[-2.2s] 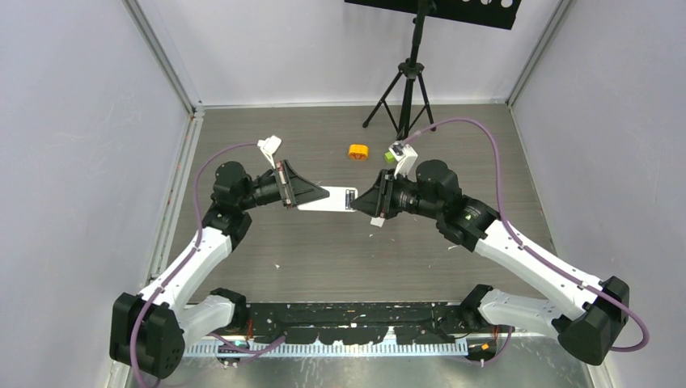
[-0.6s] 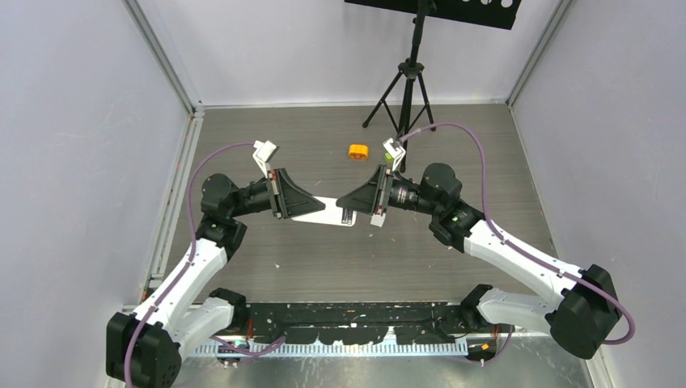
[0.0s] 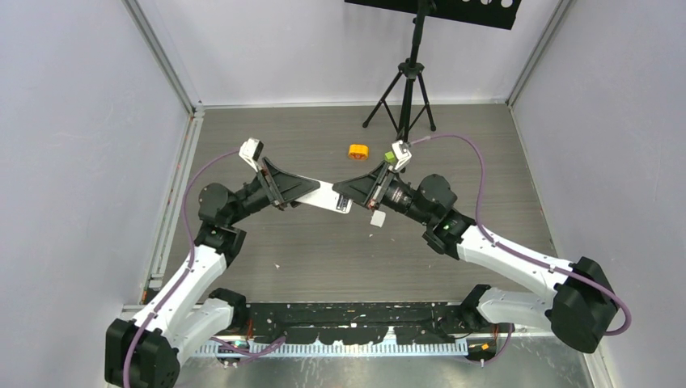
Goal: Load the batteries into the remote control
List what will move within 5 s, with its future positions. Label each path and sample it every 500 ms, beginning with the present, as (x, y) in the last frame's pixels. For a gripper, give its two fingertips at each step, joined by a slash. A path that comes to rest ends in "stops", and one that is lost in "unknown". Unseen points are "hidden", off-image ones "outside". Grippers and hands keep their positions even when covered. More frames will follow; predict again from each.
white remote control: (323, 195) (318, 186) (315, 186) (311, 208) (311, 209) (312, 207) (313, 206) (314, 208) (313, 211) stops
white battery cover: (377, 219) (377, 219) (377, 219) (377, 219) (377, 219) (377, 219) (377, 219) (372, 217) (354, 216) (329, 224) hidden
robot's left gripper: (321, 186)/(319, 181) (314, 183)/(312, 175) (313, 180)/(313, 178) (308, 205)/(310, 203) (307, 205)/(310, 203) (310, 201)/(312, 199) (310, 202)/(312, 200) (311, 201)/(314, 199) (310, 206)/(312, 204) stops
robot's right gripper: (335, 185)/(336, 186) (331, 179)/(333, 181) (328, 181)/(332, 187) (359, 187)/(382, 187) (378, 227)/(396, 208) (379, 227)/(392, 208) (377, 223)/(386, 210) (377, 222)/(385, 211) (353, 222)/(362, 208) (337, 231)/(345, 217) (328, 230)/(337, 216)

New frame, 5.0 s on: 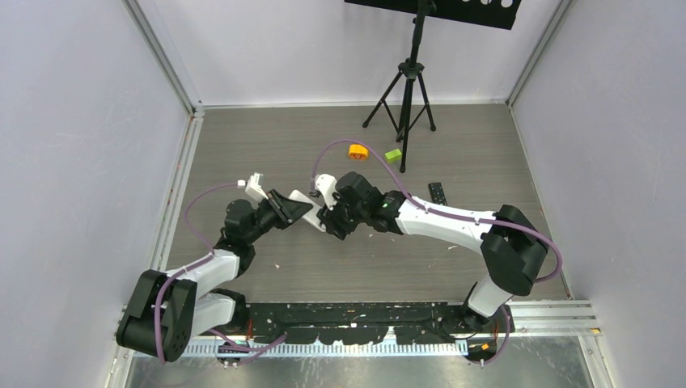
white remote control: (309, 211) (309, 211) (309, 210) (313, 209) (316, 205) (317, 201) (314, 193) (312, 188) (311, 185) (306, 173) (325, 189)
white battery cover: hidden hidden hidden (329, 222) (330, 220) (332, 214) (329, 204) (327, 198) (326, 195) (322, 180) (339, 203)
robot's left gripper: (308, 205)/(310, 204) (309, 205)/(311, 204) (310, 205)/(312, 204) (312, 204)/(313, 202) (316, 201)/(317, 200) (316, 198)/(317, 195) (312, 188)/(312, 185) (311, 183)/(311, 180) (311, 180)/(310, 177) (306, 166)/(305, 163) (325, 181)/(326, 180)
robot's right gripper: (329, 230)/(337, 216) (325, 229)/(334, 215) (324, 230)/(333, 216) (322, 229)/(335, 213) (319, 229)/(338, 208) (334, 199)/(357, 192) (331, 191)/(345, 200) (332, 192)/(335, 195) (329, 189)/(332, 191) (321, 171)/(324, 174) (326, 197)/(340, 193)

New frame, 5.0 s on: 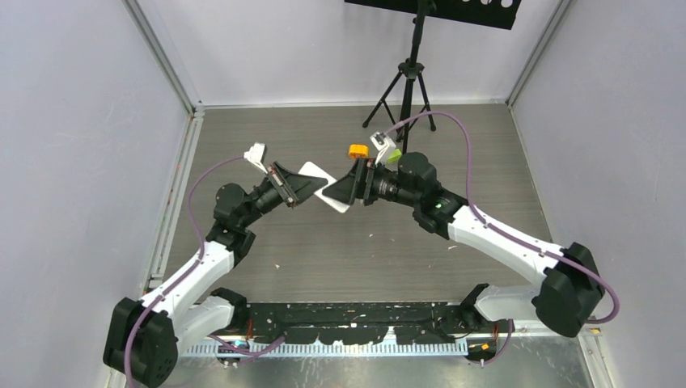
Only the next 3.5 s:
white remote control: (325, 188) (328, 203) (322, 207) (336, 190) hidden (406, 212) stops
white battery cover: (339, 201) (341, 219) (334, 225) (343, 208) hidden hidden hidden hidden
robot's left gripper: (324, 179)/(325, 178) (329, 195)/(330, 195) (328, 201)/(328, 203) (321, 195)/(330, 201) (291, 206)/(314, 201) (291, 209)/(315, 203) (290, 206)/(315, 202) (253, 199)/(285, 196)
robot's right gripper: (324, 191)/(339, 189) (339, 231)/(345, 221) (334, 229)/(337, 223) (336, 211)/(339, 209) (404, 204)/(410, 202) (419, 220)/(423, 218) (404, 227)/(421, 219) (434, 185)/(462, 186)

